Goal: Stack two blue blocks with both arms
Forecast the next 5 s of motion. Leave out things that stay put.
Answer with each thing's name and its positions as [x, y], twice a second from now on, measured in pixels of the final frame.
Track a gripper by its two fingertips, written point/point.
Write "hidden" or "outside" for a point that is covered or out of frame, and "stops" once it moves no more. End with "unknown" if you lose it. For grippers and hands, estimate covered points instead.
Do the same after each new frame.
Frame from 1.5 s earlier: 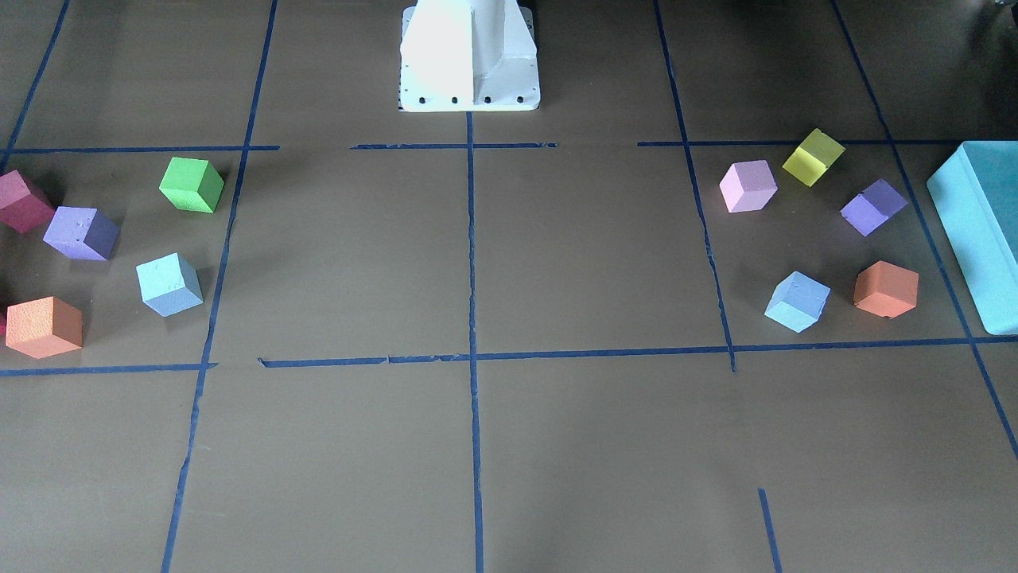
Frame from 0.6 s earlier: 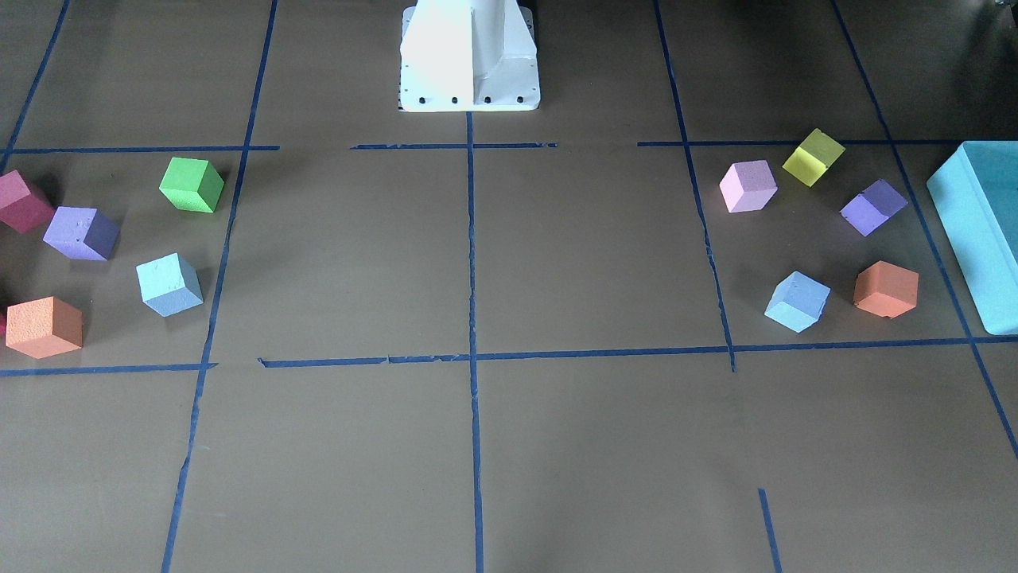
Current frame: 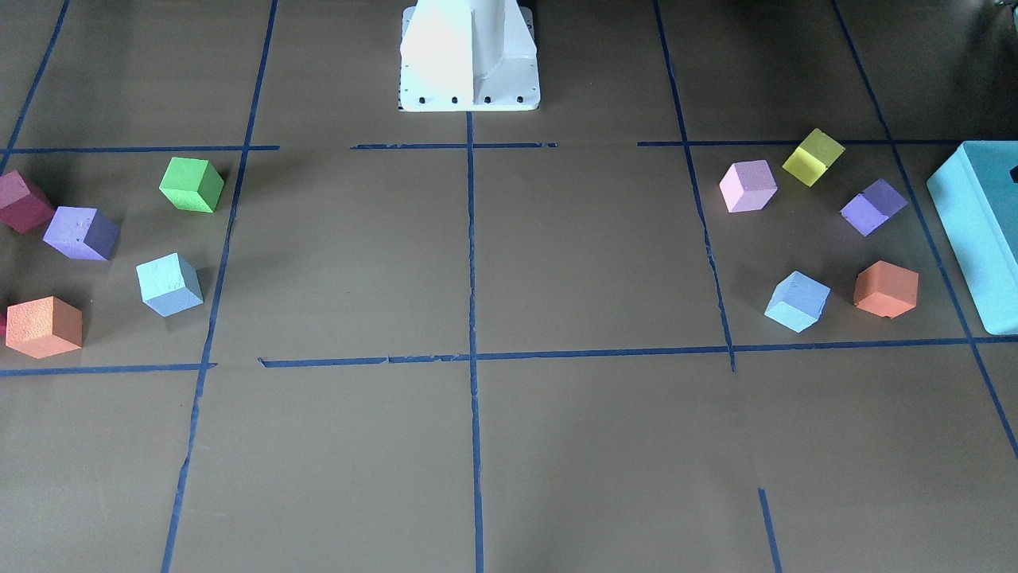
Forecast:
light blue block: [169, 283] [169, 283] [169, 283] [169, 283] [202, 276] [237, 269] [309, 271] [421, 283] [471, 286] stops
robot's right gripper: outside [113, 285]/[50, 307] [177, 283]/[117, 306] [192, 278]/[134, 300] [189, 278]/[138, 297] [205, 265]/[168, 279] [356, 264]/[319, 271] [477, 281]/[441, 282] [491, 286]/[456, 285] [492, 279]/[458, 278] [489, 278]/[455, 278]

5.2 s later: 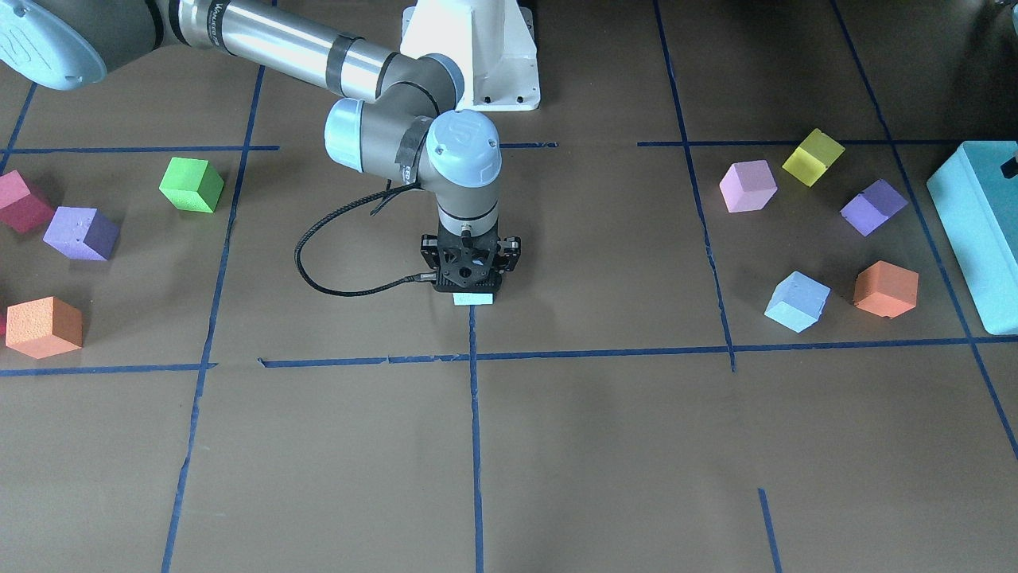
light blue block: [797, 301] [797, 301] [797, 301] [797, 301] [797, 301] [797, 301] [797, 301] [797, 301] [772, 299] [728, 297] [681, 293]
robot's left gripper: outside/[1005, 174] outside/[1000, 174] [974, 226]/[918, 203] [904, 257]/[847, 235] [865, 286]/[810, 260] [847, 297]/[795, 270] [832, 301]/[781, 275] [823, 306]/[773, 279] [809, 303]/[769, 281] [773, 295]/[743, 283] [638, 274]/[606, 270]
robot's right gripper: [490, 277]/[454, 277] [493, 254]/[434, 256] [384, 223]/[319, 228] [278, 245]/[210, 250] [255, 251]/[187, 256] [255, 255]/[187, 259] [254, 262]/[186, 265] [254, 273]/[187, 277] [253, 275]/[186, 279] [252, 274]/[185, 278] [224, 281]/[156, 282]

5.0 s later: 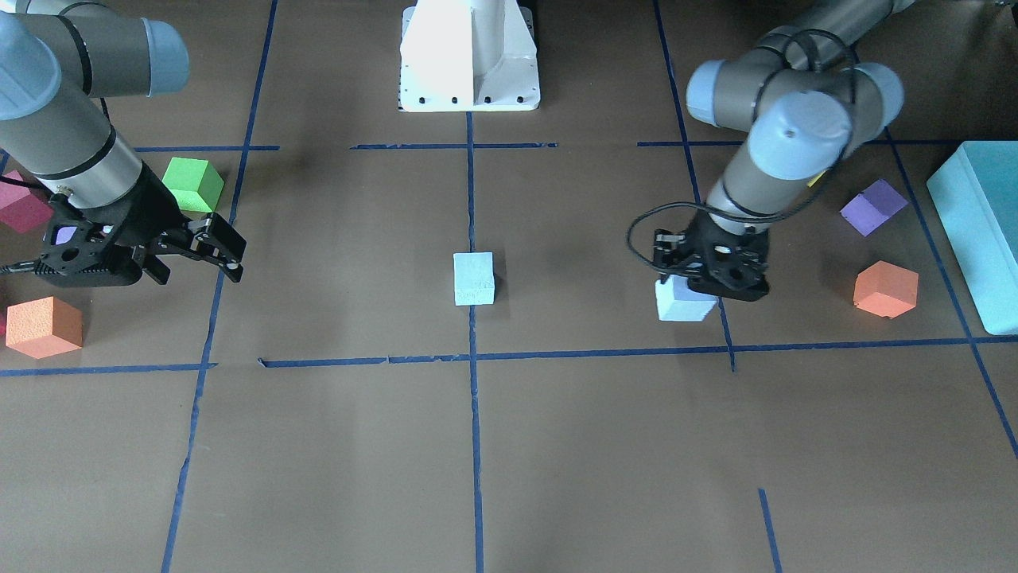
light blue block: [687, 294] [604, 279] [521, 264] [479, 256] stops
robot's left gripper: [649, 278]/[618, 273] [526, 252]/[494, 251] [498, 254]/[467, 253] [489, 248]/[458, 247] [487, 250]/[455, 247] [487, 250]/[456, 247] [487, 251]/[456, 248] [485, 252]/[454, 249] [484, 256]/[451, 252] [493, 243]/[434, 234] [535, 190]/[467, 175]
robot's right gripper: [227, 280]/[159, 282] [197, 286]/[127, 288] stops

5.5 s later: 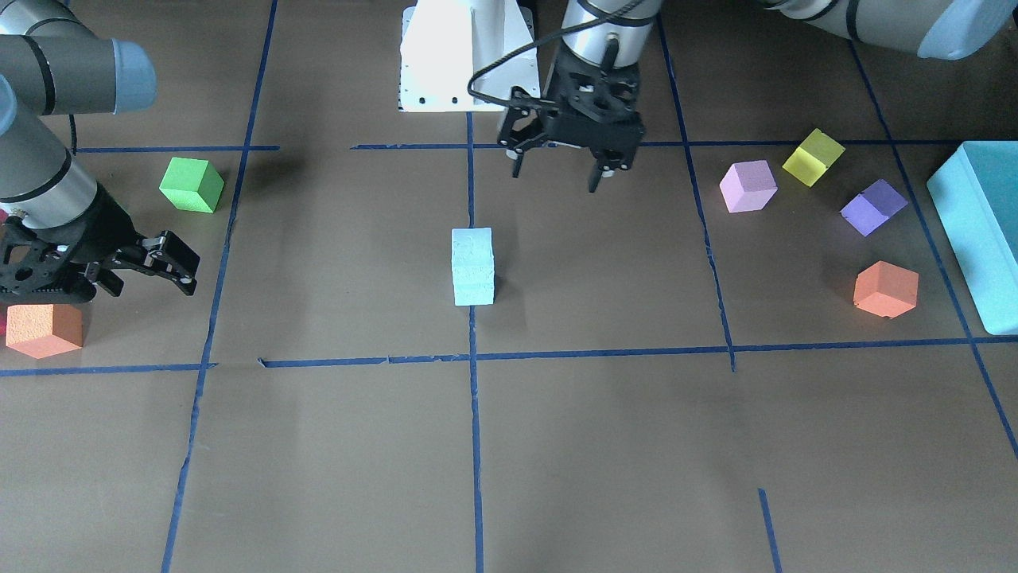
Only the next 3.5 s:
robot's left gripper: [657, 207]/[587, 192] [846, 225]/[777, 202] [995, 228]/[925, 207] outside/[977, 211] outside/[990, 211] outside stops
robot's right gripper: [161, 297]/[89, 301] [17, 313]/outside outside outside outside outside stops

